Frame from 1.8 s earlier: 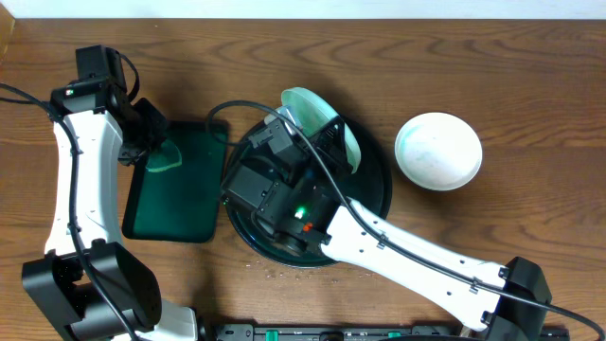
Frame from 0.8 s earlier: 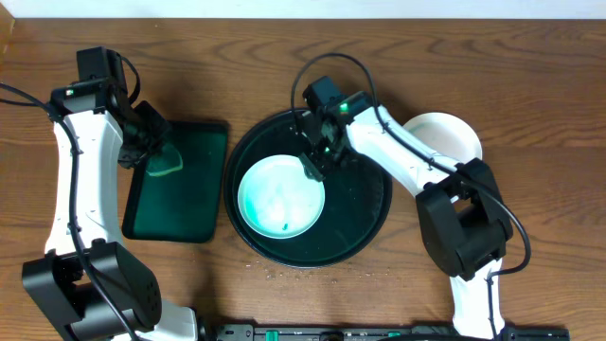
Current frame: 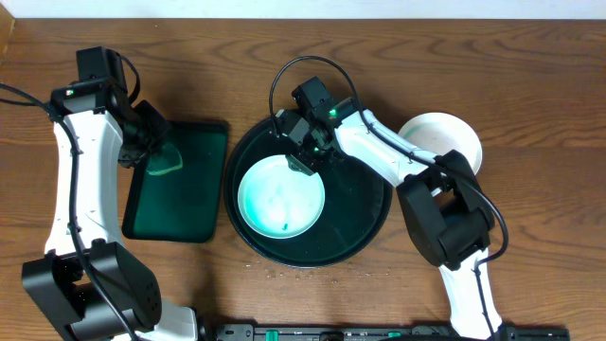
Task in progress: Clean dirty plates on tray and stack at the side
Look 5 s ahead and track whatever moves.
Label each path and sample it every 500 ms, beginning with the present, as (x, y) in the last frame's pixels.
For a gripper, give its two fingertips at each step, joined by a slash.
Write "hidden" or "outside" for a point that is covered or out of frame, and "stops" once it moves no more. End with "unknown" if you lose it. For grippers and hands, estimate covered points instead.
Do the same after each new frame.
light green plate: (281, 196) (270, 199) (294, 163) (294, 164) (292, 164) (287, 166) (281, 168) stops
green sponge: (165, 158) (165, 158) (166, 158) (206, 159) (236, 161) (243, 162) (250, 163) (255, 165) (257, 168) (260, 171) (262, 170)
robot's left gripper: (155, 146)/(156, 144) (155, 146)/(156, 144) (157, 146)/(158, 144) (195, 145)/(197, 144) (240, 150)/(242, 149) (249, 152)/(251, 151) (249, 151)/(251, 150) (249, 156)/(251, 156) (249, 156)/(251, 155) (254, 161)/(255, 160) (275, 158)/(276, 157)
robot's right gripper: (292, 167)/(303, 153) (291, 164)/(291, 164) (330, 153)/(338, 152) (329, 149)/(342, 147) (336, 154)/(336, 154) (324, 145)/(335, 141) (314, 147)/(323, 141) (314, 147)/(323, 144) (319, 154)/(319, 154) (322, 156)/(322, 156) (322, 157)/(322, 157)

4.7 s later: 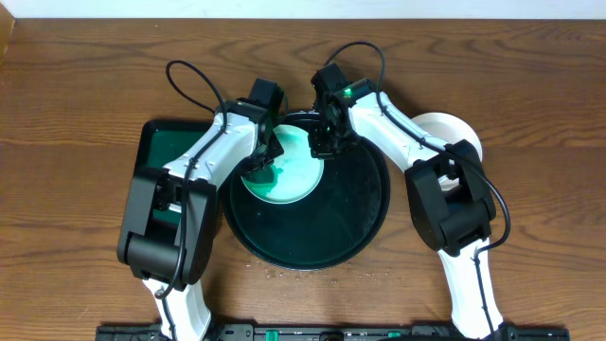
light green plate: (282, 164) (282, 163) (289, 160) (307, 153) (325, 145) (352, 136) (391, 124) (431, 111) (441, 140) (437, 150) (437, 150)
green sponge: (261, 172) (263, 168) (253, 164) (224, 160) (195, 156) (178, 153) (178, 153) (178, 153) (176, 155) (178, 169) (186, 180)
robot's left gripper: (256, 163)/(257, 162) (293, 159)/(295, 159) (221, 142)/(223, 141) (171, 138)/(173, 137) (170, 138)/(172, 138) (170, 138)/(171, 138) (170, 138)/(171, 138) (170, 139)/(171, 138) (170, 141)/(172, 140) (174, 155)/(176, 155) (149, 150)/(185, 144)
robot's right gripper: (321, 156)/(321, 156) (322, 157)/(322, 157) (322, 157)/(322, 157) (331, 157)/(331, 157) (362, 137)/(362, 137) (360, 128)/(360, 128) (346, 136)/(346, 136) (472, 102)/(472, 102) (470, 150)/(483, 155) (417, 116)/(443, 119) (415, 117)/(441, 118)

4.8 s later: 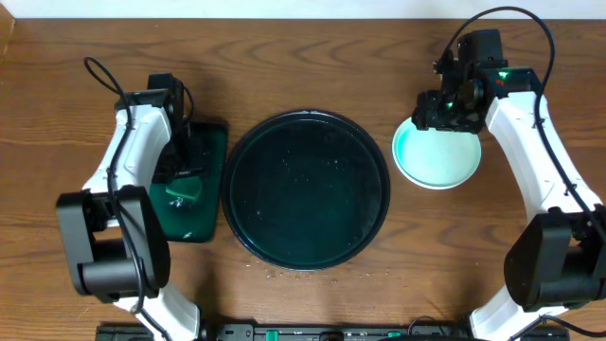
green sponge: (185, 186) (187, 171) stops
robot's left gripper: (167, 180)/(199, 176) (122, 137)/(163, 126) (119, 137)/(161, 126) (119, 137)/(161, 126) (119, 138)/(161, 126) (119, 137)/(161, 126) (119, 138)/(161, 126) (115, 135)/(157, 123) (139, 188)/(177, 178) (149, 199)/(186, 192) (149, 199)/(186, 192)
robot's right gripper: (414, 117)/(440, 119) (419, 85)/(467, 85) (478, 147)/(549, 130) (447, 132)/(509, 117) (435, 193)/(488, 184) stops

